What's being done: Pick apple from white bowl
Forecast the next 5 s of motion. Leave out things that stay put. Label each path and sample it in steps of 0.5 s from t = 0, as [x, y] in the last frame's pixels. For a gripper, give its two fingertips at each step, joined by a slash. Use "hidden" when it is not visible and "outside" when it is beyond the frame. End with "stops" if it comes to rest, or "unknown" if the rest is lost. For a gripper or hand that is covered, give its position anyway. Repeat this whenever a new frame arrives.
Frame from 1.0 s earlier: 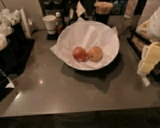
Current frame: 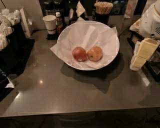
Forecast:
robot gripper with cream fingers: [134, 69]/[131, 29] [124, 66]/[121, 27] [100, 60]/[93, 25] [99, 61]/[94, 26] [98, 61]/[94, 26] [96, 61]/[93, 28] [94, 63]/[92, 34] [92, 62]/[91, 37] [88, 60]/[88, 45] [90, 61]/[89, 43] [95, 64]/[92, 35]

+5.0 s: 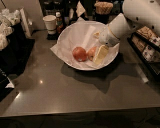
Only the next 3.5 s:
yellow-red apple: [95, 54] [95, 54] [95, 54] [95, 54] [94, 55] [93, 54] [92, 52] [94, 39]
robot gripper with cream fingers: [95, 64]/[92, 35] [95, 66]/[93, 37] [94, 66]/[92, 38] [91, 66]/[90, 42] [88, 63]/[87, 48] [88, 62]/[86, 48] [88, 59]/[85, 46] [90, 46]/[88, 33]

